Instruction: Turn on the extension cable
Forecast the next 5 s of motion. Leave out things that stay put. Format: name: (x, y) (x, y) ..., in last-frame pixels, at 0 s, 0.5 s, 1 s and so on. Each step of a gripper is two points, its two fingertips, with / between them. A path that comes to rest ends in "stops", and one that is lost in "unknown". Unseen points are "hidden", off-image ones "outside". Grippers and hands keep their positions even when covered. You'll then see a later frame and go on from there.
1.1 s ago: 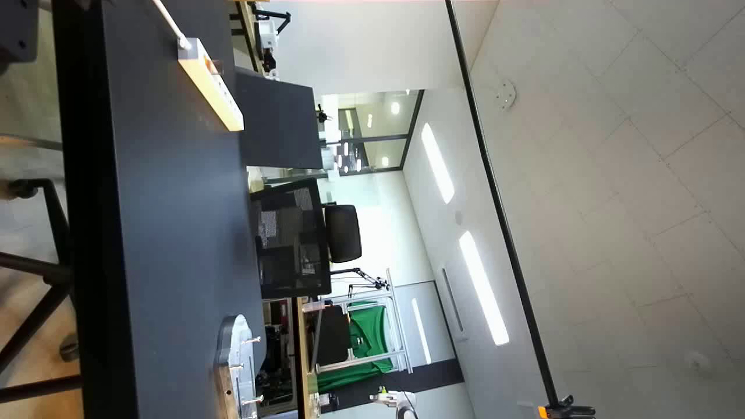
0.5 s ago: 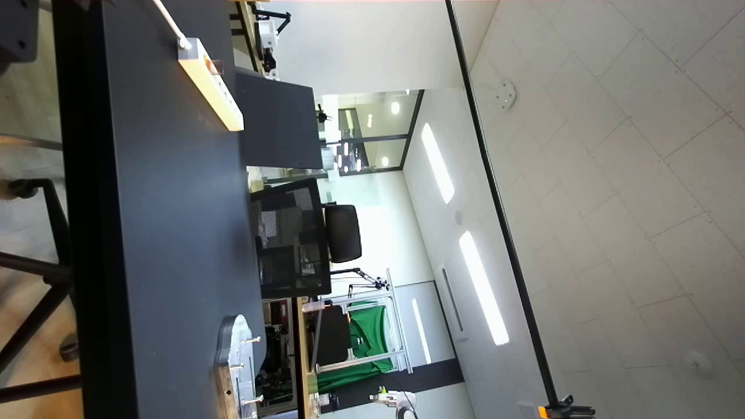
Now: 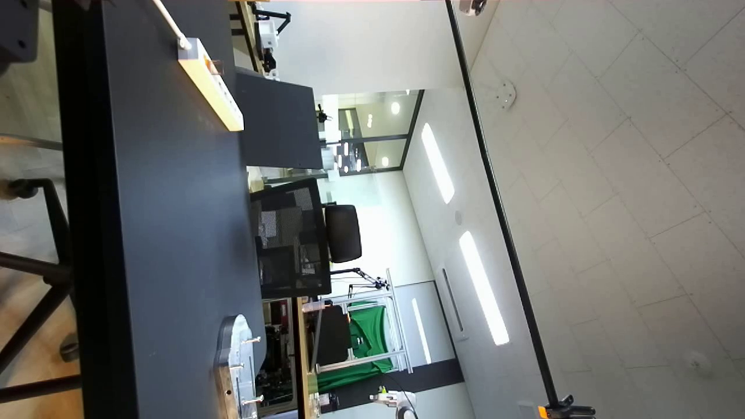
black robot gripper: outside (355, 18)/(356, 34) (322, 50)/(324, 51) (324, 51)/(326, 52) (311, 52)/(312, 53) (268, 51)/(270, 53) (230, 47)/(232, 48) (211, 53)/(212, 54) (208, 59)/(209, 60) stops

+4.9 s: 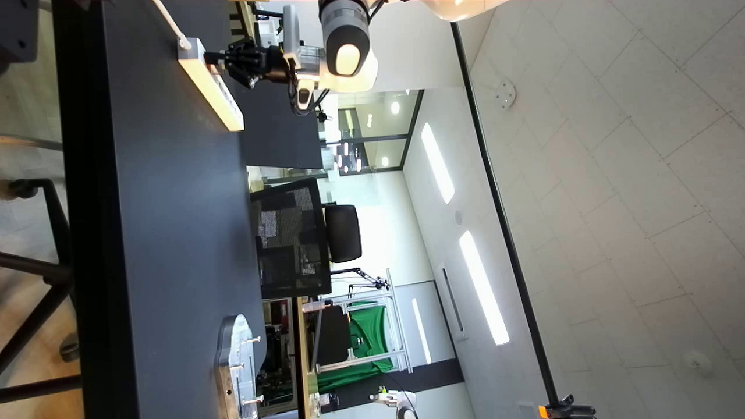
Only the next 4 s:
black robot gripper: (205, 57)/(206, 58) (205, 59)/(207, 60) (206, 61)/(207, 62) (205, 61)/(207, 62) (205, 61)/(206, 62) (215, 61)/(216, 62) (224, 61)/(225, 62) (250, 48)/(252, 59) (286, 28)/(290, 56)

